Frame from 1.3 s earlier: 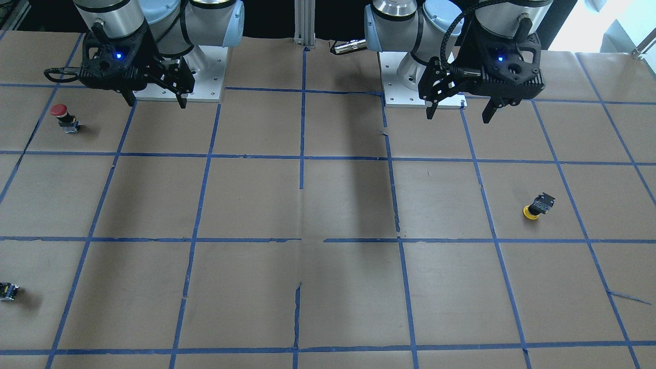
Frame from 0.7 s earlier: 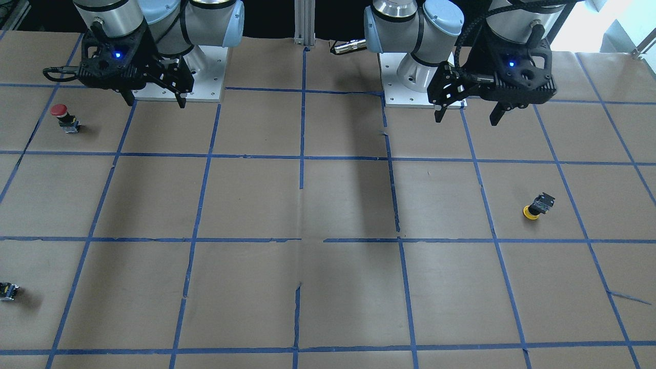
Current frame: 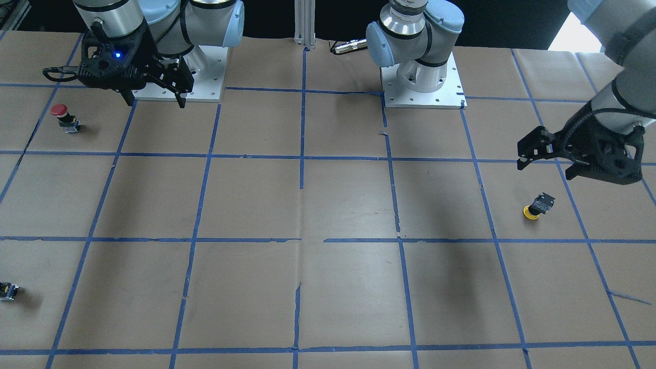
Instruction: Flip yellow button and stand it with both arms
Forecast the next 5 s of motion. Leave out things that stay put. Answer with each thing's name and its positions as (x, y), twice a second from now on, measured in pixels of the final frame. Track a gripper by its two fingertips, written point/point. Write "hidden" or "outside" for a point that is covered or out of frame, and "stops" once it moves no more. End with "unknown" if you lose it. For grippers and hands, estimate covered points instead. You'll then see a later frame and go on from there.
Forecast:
yellow push button: (539, 206) (539, 206) (539, 206) (539, 206) (540, 207) (514, 199) (449, 174) (377, 137) (295, 78) (275, 51) (266, 38)
robot's left gripper: (564, 174)/(520, 166) (577, 203)/(537, 190) (565, 208)/(530, 194) (558, 209)/(526, 196) (549, 208)/(534, 202) (543, 208)/(528, 201) (482, 185)/(469, 176) (378, 140)/(365, 128) (304, 82)/(293, 66) (279, 55)/(272, 34) (276, 48)/(270, 26)
robot's right gripper: (181, 105)/(134, 103) (181, 105)/(134, 103) (181, 105)/(135, 103) (181, 105)/(134, 103) (181, 105)/(134, 103) (182, 105)/(135, 103) (180, 109)/(133, 107) (193, 112)/(155, 112) (198, 110)/(182, 105) (206, 87)/(206, 77) (218, 55)/(222, 44)

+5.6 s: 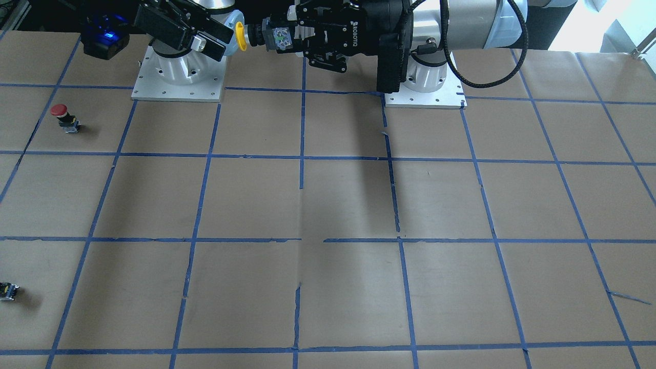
yellow push button: (265, 37) (265, 36) (265, 35) (264, 35) (264, 35) (259, 38) (253, 41) (230, 60) (199, 87) (162, 109) (123, 129)
robot's left gripper: (275, 47)/(269, 24) (275, 46)/(269, 24) (275, 45)/(269, 23) (275, 45)/(269, 22) (275, 44)/(269, 22) (275, 45)/(269, 22) (286, 56)/(274, 9) (328, 94)/(309, 56) (389, 140)/(359, 121) (481, 155)/(436, 153) (486, 129)/(435, 129)
robot's right gripper: (223, 54)/(231, 38) (234, 57)/(242, 36) (237, 54)/(246, 32) (242, 48)/(249, 27) (249, 45)/(253, 31) (249, 44)/(253, 34) (245, 48)/(248, 38) (216, 76)/(217, 68) (193, 94)/(183, 92) (162, 116)/(146, 118) (130, 132)/(112, 138)

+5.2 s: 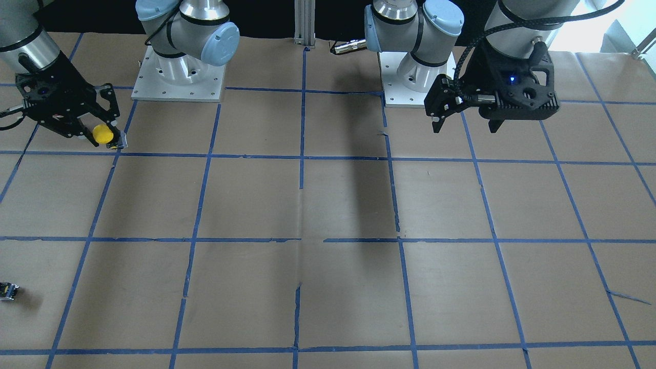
yellow push button: (109, 136) (81, 152) (57, 167) (41, 179) (38, 187) stops
robot's left gripper: (489, 129)/(438, 130) (502, 133)/(453, 134) (494, 132)/(444, 133) (493, 128)/(443, 128) (496, 129)/(446, 130) stops
robot's right gripper: (118, 136)/(99, 144) (79, 150)/(62, 161) (57, 161)/(42, 173) (42, 173)/(30, 186) (42, 180)/(30, 193) (47, 175)/(32, 193) (45, 162)/(18, 192) (34, 144)/outside (56, 119)/(17, 148) (95, 90)/(50, 106) (113, 62)/(66, 62)

